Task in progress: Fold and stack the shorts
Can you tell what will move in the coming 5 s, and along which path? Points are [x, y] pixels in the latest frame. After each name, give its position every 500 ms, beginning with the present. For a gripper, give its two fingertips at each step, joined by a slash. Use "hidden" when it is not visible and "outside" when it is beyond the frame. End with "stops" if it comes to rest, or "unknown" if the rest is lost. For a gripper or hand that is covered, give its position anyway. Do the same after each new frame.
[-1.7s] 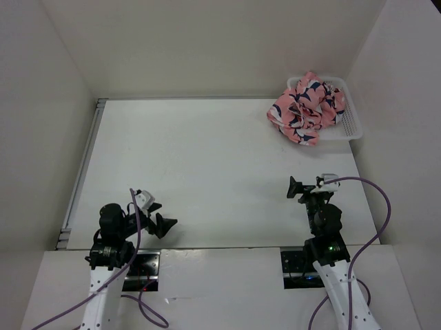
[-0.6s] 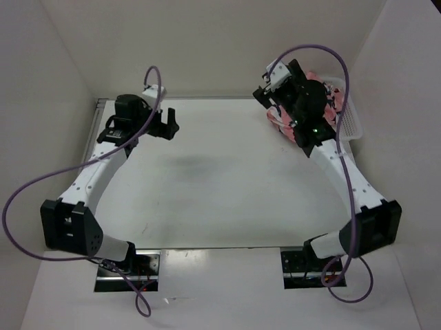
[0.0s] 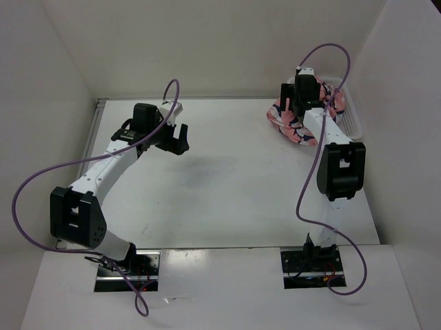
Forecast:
pink shark-print shorts: [306, 109] [305, 111] [303, 117] [280, 136] [255, 155] [241, 164] [241, 163] [229, 158] [187, 150] [185, 147] [185, 147]
robot's left gripper: [171, 140]/[189, 147] [171, 140]/[189, 147] [171, 141]/[189, 148] [165, 134]/[184, 143] [125, 127]/[149, 131] [172, 178]/[189, 188] [196, 187]/[206, 196] [169, 159]/[169, 159] [177, 139]/[197, 148] [161, 196]/[178, 209] [158, 212]/[169, 221]
robot's right gripper: [286, 104]/[308, 105] [296, 108]/[296, 108] [293, 89]/[293, 89] [235, 14]/[235, 14] [179, 83]/[202, 76] [228, 127]/[248, 116] [249, 132]/[269, 121] [252, 130]/[269, 122] [236, 131]/[254, 123] [246, 143]/[257, 141] [243, 139]/[254, 138]

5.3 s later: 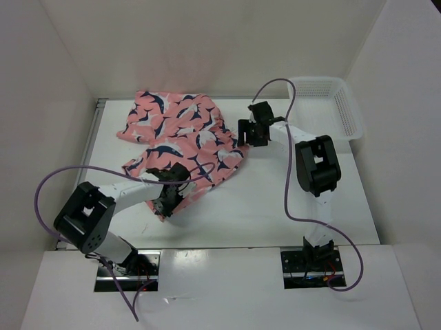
pink shark-print shorts: [185, 147] [184, 144] [200, 122] [212, 167] [212, 150] [216, 145] [220, 141] [220, 141] [220, 141] [202, 150] [198, 152]
robot's left gripper: [164, 215]/[165, 216] [160, 204]/[160, 204] [143, 140]/[143, 140] [149, 200]/[149, 200] [160, 123]/[160, 123] [183, 98]/[183, 98] [175, 79]/[194, 84] [145, 108]/[165, 111] [164, 137]/[176, 139] [151, 173]/[156, 175] [140, 144]/[157, 147]
robot's right gripper: [238, 145]/[253, 145] [240, 145]/[240, 145] [256, 108]/[256, 108] [269, 195]/[269, 195] [266, 170]/[266, 170] [274, 154]/[274, 154] [269, 126]/[285, 121] [244, 133]/[249, 129] [248, 160]/[248, 159] [244, 152]/[244, 152] [233, 131]/[240, 127]

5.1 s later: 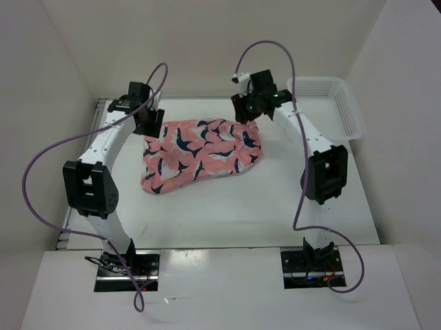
pink shark-print shorts: [198, 152] [198, 152] [198, 152] [198, 152] [196, 151] [190, 142] [193, 140] [193, 142] [193, 142] [193, 142] [195, 150]
robot's left gripper: [141, 134]/[157, 137] [150, 128]/[163, 130] [155, 134]/[165, 135] [161, 134]/[161, 134] [157, 121]/[157, 121] [139, 113]/[139, 113] [143, 121]/[143, 121] [127, 123]/[143, 123] [132, 146]/[149, 147] [144, 155]/[150, 156] [149, 159]/[149, 159]
robot's right gripper: [237, 121]/[244, 117] [250, 120]/[257, 118] [249, 123]/[257, 120] [249, 124]/[256, 121] [250, 130]/[254, 128] [246, 109]/[246, 109] [241, 110]/[245, 110] [238, 114]/[254, 113] [246, 125]/[260, 125] [243, 133]/[253, 134] [251, 144]/[251, 144]

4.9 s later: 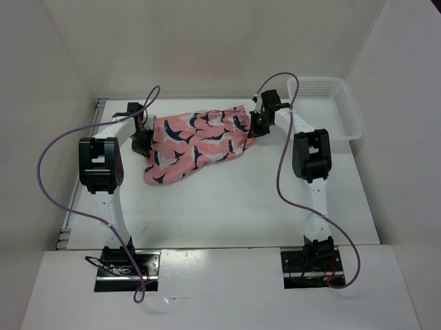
pink shark-print shorts: [193, 142] [199, 170] [205, 180] [205, 181] [206, 181] [204, 179] [201, 176] [201, 175] [201, 175] [200, 174] [209, 170]
robot's left gripper: [149, 157]/[149, 157] [153, 181]/[153, 181] [153, 185]/[154, 185] [168, 165]/[171, 166] [172, 193]/[175, 195] [171, 196]/[173, 198] [168, 187]/[170, 189] [166, 185]/[170, 189] [166, 184]/[170, 188] [163, 182]/[170, 188] [151, 171]/[164, 176]
robot's right gripper: [249, 138]/[249, 138] [259, 178]/[268, 176] [267, 156]/[270, 155] [256, 152]/[256, 152] [258, 157]/[258, 157] [253, 135]/[253, 135] [251, 132]/[258, 130] [265, 162]/[280, 162] [252, 174]/[266, 174] [257, 172]/[257, 172] [262, 155]/[262, 155]

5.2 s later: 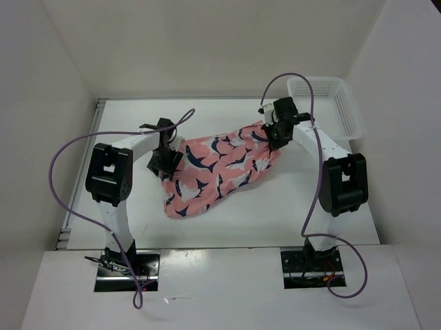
pink shark-print shorts: [216, 167] [238, 156] [233, 162] [230, 166] [228, 165] [228, 164] [227, 164] [225, 163] [223, 159] stops
robot's left gripper: [159, 175]/[172, 179] [192, 166]/[193, 166] [205, 162]/[205, 162] [201, 163]/[201, 163] [193, 158]/[199, 159] [189, 142]/[199, 143] [204, 157]/[208, 158] [206, 155]/[207, 155] [204, 142]/[206, 142] [189, 138]/[198, 140] [188, 136]/[200, 140]
robot's right gripper: [271, 148]/[271, 148] [286, 126]/[286, 126] [232, 142]/[232, 142] [216, 163]/[222, 156] [211, 156]/[219, 146] [225, 180]/[234, 168] [221, 183]/[228, 172] [223, 178]/[223, 178] [211, 176]/[211, 176] [212, 166]/[216, 157] [245, 184]/[246, 183]

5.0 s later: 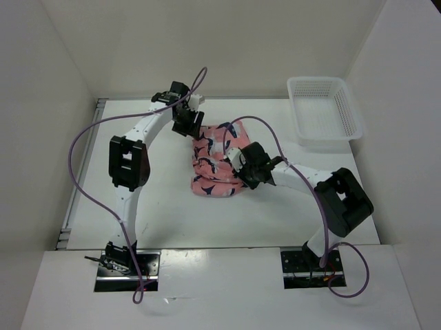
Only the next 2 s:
robot's left gripper: [188, 136]/[199, 139] [197, 169]/[206, 175] [194, 159]/[206, 166] [124, 124]/[145, 124] [127, 132]/[148, 133]
robot's right gripper: [245, 184]/[246, 183] [245, 186]/[245, 186] [282, 116]/[284, 115] [330, 116]/[333, 116] [329, 124]/[333, 123]

